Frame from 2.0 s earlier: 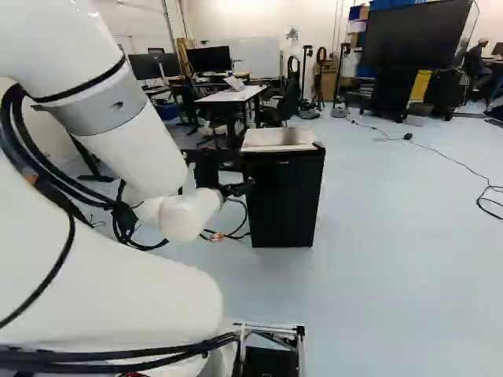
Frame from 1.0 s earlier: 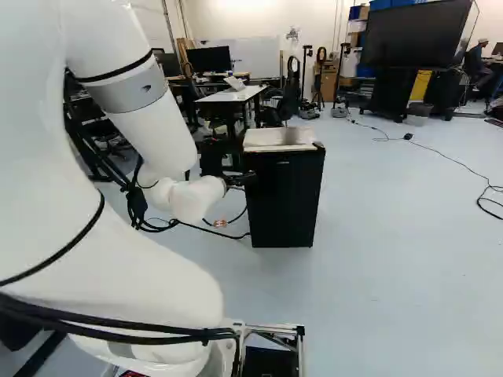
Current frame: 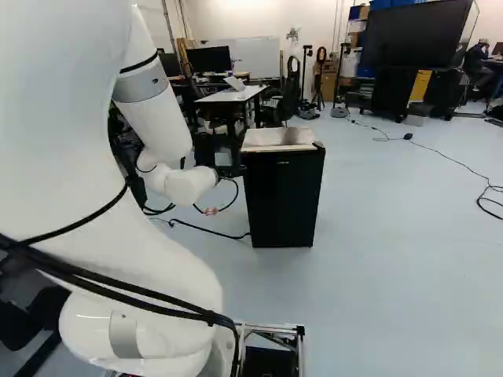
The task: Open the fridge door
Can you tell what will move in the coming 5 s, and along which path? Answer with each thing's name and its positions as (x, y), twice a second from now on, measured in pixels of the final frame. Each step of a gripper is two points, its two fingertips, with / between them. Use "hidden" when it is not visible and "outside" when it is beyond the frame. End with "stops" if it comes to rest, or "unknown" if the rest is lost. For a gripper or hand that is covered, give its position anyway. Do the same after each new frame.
robot's right gripper: (212, 167)/(243, 168) (208, 165)/(239, 169) (205, 163)/(235, 169) (204, 166)/(233, 174) (204, 169)/(231, 177) (204, 171)/(229, 180) (202, 169)/(226, 179) (198, 166)/(221, 176) (196, 168)/(217, 178) (199, 166)/(218, 177) (207, 162)/(225, 174)

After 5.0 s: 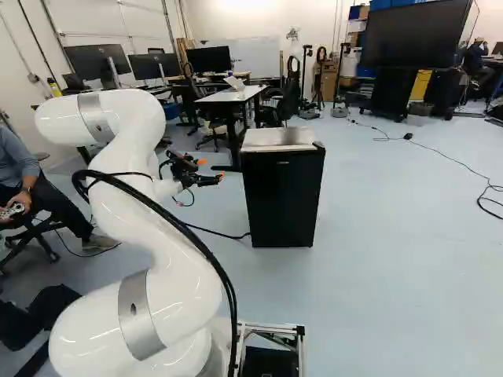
robot's right gripper: (207, 162)/(225, 174) (216, 162)/(234, 174) (224, 160)/(241, 173) (229, 158)/(245, 172) (230, 158)/(246, 170) (230, 160)/(246, 168) (232, 160)/(248, 168) (237, 159)/(253, 168) (242, 160)/(258, 169) (242, 165)/(259, 173) (239, 170)/(256, 177)

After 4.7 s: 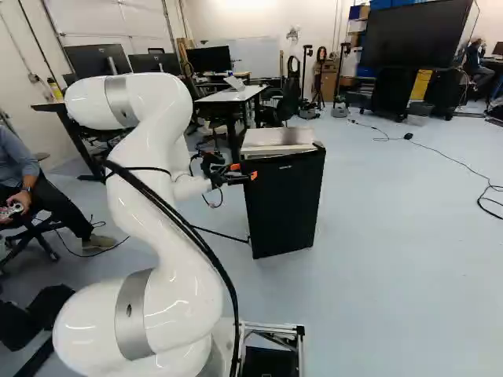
black mini fridge door: (283, 202) (283, 203) (284, 205) (284, 205) (284, 205) (284, 205) (285, 207) (287, 210) (296, 216) (306, 221) (309, 223)
robot's right gripper: (241, 167)/(258, 174) (240, 173)/(257, 179) (244, 176)/(262, 182) (244, 175)/(262, 182) (243, 171)/(261, 178) (238, 169)/(257, 176) (244, 167)/(262, 174) (261, 173)/(276, 184) (282, 187)/(291, 203) (292, 195)/(298, 214) (294, 190)/(299, 210)

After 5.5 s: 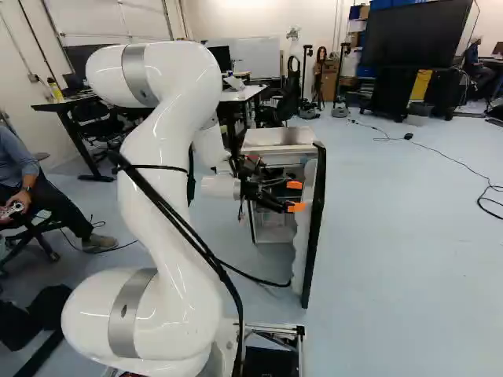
black mini fridge door: (310, 224) (317, 224) (324, 225) (334, 224) (339, 224) stops
robot's right gripper: (302, 188)/(306, 208) (318, 190)/(318, 213) (335, 191)/(331, 216) (351, 191)/(345, 216) (364, 191)/(356, 217) (351, 189)/(346, 215) (334, 185)/(337, 208) (315, 181)/(325, 200) (294, 177)/(310, 191) (288, 175)/(306, 187) (285, 173)/(305, 185)

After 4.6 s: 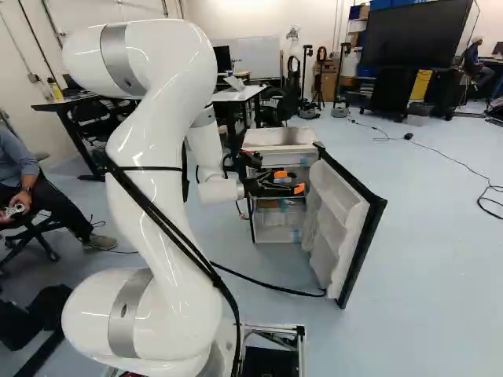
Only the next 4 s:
robot's right gripper: (288, 175)/(306, 187) (284, 172)/(304, 184) (277, 168)/(300, 179) (265, 164)/(292, 174) (248, 164)/(278, 171) (233, 169)/(265, 174) (222, 175)/(256, 177) (217, 179)/(252, 180) (216, 180)/(251, 180)

